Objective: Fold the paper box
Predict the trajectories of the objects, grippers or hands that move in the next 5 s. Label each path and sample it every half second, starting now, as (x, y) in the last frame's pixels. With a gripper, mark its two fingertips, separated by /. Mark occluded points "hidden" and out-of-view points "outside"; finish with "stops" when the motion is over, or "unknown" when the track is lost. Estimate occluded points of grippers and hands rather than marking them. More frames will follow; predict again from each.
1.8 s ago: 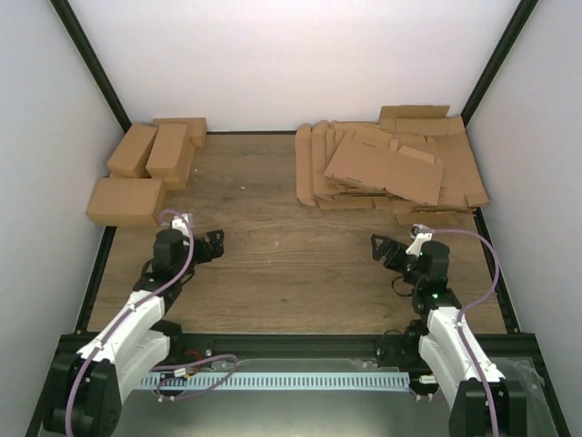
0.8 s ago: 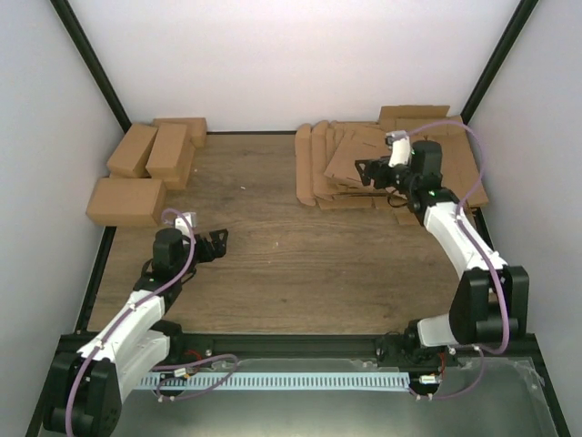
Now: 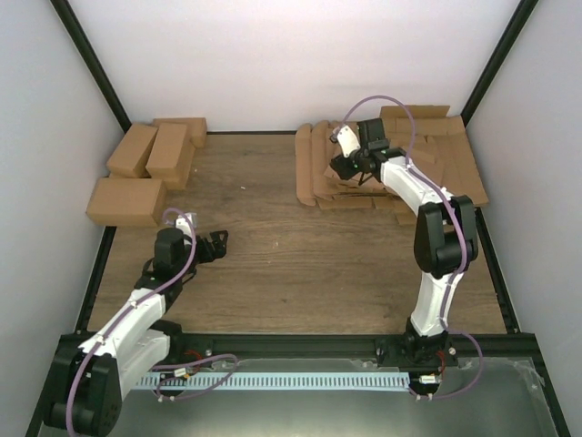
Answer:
brown cardboard box blank: (385, 167) (386, 168) (386, 171) (384, 166) (352, 167) (308, 238) (306, 240) (309, 241) (310, 242) (302, 243) (299, 246)
robot's left gripper: (200, 237)/(227, 232) (200, 238)/(227, 233) (200, 238)/(227, 233) (200, 237)/(227, 233) (199, 235)/(226, 231) (209, 226)/(233, 218) (236, 243)/(254, 236) (251, 236)/(261, 233) (256, 236)/(256, 236) (248, 231)/(248, 231) (247, 227)/(247, 227)
robot's right gripper: (331, 166)/(344, 157) (328, 179)/(337, 171) (332, 180)/(335, 177) (340, 154)/(341, 154) (292, 181)/(293, 180) (289, 246)/(307, 229) (315, 257)/(333, 256) (318, 251)/(334, 252) (321, 248)/(337, 250) (335, 233)/(360, 240) (342, 242)/(365, 251)

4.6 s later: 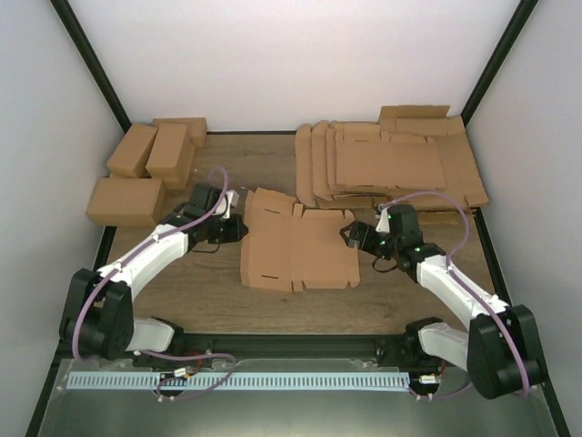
brown cardboard box blank: (300, 243) (298, 247) (296, 250) (295, 254) (297, 258) (297, 256) (298, 255) (295, 240) (289, 258) (291, 264) (295, 268)
robot's left gripper: (247, 230)/(247, 230) (247, 224)/(248, 224) (247, 231)/(248, 231) (246, 239)/(247, 239) (249, 242)/(250, 242) (249, 243)/(252, 242) (250, 240)/(252, 240) (249, 216)/(250, 216) (252, 220)/(253, 220) (259, 221)/(261, 223) (277, 225)/(284, 229)
robot's right gripper: (341, 231)/(366, 240) (342, 244)/(365, 254) (340, 249)/(355, 256) (343, 251)/(345, 252) (339, 255)/(344, 257) (339, 256)/(343, 257) (340, 254)/(343, 256) (334, 265)/(344, 269) (331, 264)/(346, 269) (323, 267)/(329, 268) (321, 275)/(324, 276)

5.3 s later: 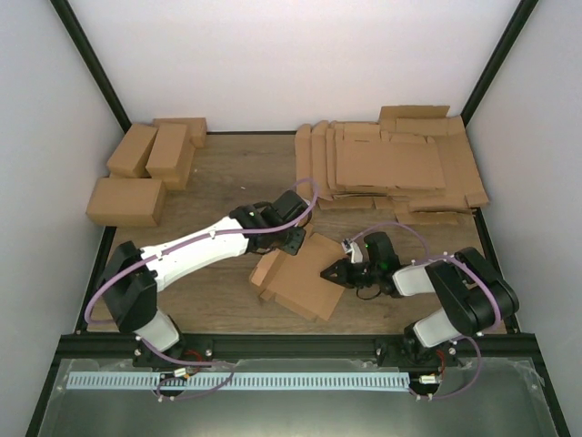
brown cardboard box blank: (298, 269) (301, 269) (303, 269) (298, 273) (300, 271) (301, 270) (278, 261) stops
robot's left gripper: (289, 234)/(297, 238) (294, 236)/(302, 239) (297, 238)/(305, 241) (306, 250)/(313, 252) (301, 246)/(307, 247) (297, 242)/(303, 244) (293, 245)/(300, 246) (233, 218)/(252, 216) (227, 222)/(247, 223) (229, 226)/(250, 225) (243, 224)/(251, 223)
robot's right gripper: (321, 275)/(324, 276) (320, 269)/(323, 270) (320, 271)/(323, 272) (322, 276)/(325, 277) (323, 252)/(327, 253) (312, 231)/(315, 235) (299, 227)/(303, 233) (304, 239)/(310, 243) (311, 264)/(319, 267) (312, 276)/(319, 279) (312, 279)/(315, 280)

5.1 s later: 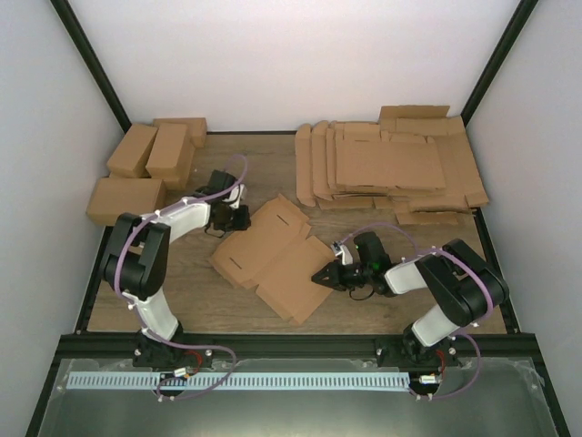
brown cardboard box blank: (276, 259) (281, 254) (291, 244) (289, 249) (295, 256) (298, 260) stops
robot's left gripper: (243, 224)/(250, 223) (242, 226)/(244, 226) (251, 216)/(251, 216) (259, 212)/(259, 213) (269, 216)/(270, 217) (285, 225)/(285, 226) (283, 225)/(283, 225) (284, 228)/(285, 229) (287, 231)/(288, 233) stops
robot's right gripper: (312, 279)/(315, 280) (313, 279)/(316, 280) (312, 268)/(315, 269) (320, 254)/(325, 254) (329, 260)/(334, 261) (318, 277)/(322, 278) (326, 237)/(333, 237) (325, 200)/(325, 200) (320, 215)/(321, 215) (319, 213)/(324, 214) (312, 212)/(319, 213)

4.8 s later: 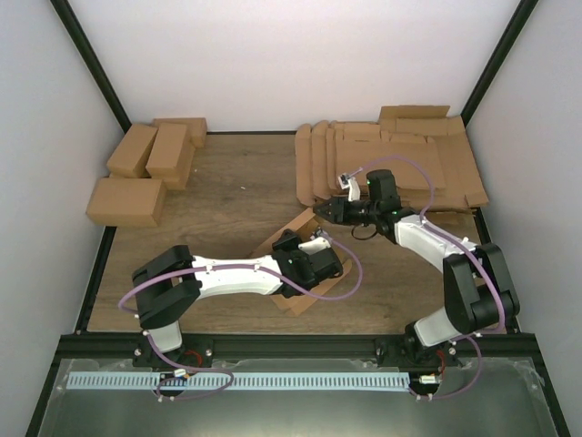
robot's left gripper: (287, 232)/(289, 234) (288, 233)/(290, 236) (291, 234)/(296, 242) (302, 230)/(315, 249) (269, 185)/(293, 195) (275, 212)/(291, 216) (270, 220)/(281, 222) (265, 219)/(275, 221) stops
robot's right gripper: (314, 210)/(321, 211) (310, 220)/(316, 222) (309, 219)/(313, 220) (309, 218)/(312, 219) (308, 219)/(311, 220) (295, 216)/(299, 217) (288, 217)/(292, 218) (309, 231)/(315, 232) (321, 260)/(321, 260) (327, 288)/(327, 288) (310, 241)/(311, 241)

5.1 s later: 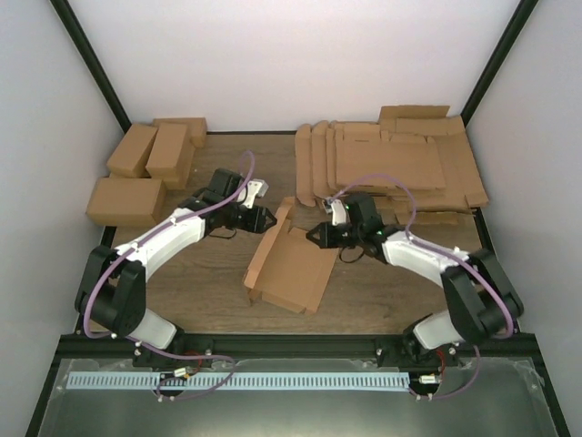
brown cardboard box blank: (291, 261) (291, 261) (291, 261) (291, 261) (291, 261) (291, 261) (285, 262) (277, 264) (272, 265) stops
robot's right gripper: (307, 236)/(307, 236) (297, 226)/(297, 226) (288, 222)/(288, 222) (284, 226)/(285, 226) (291, 215)/(300, 211) (285, 212)/(294, 203) (292, 213)/(293, 212) (298, 218)/(298, 218) (297, 224)/(301, 221) (296, 220)/(306, 214) (298, 214)/(309, 206)

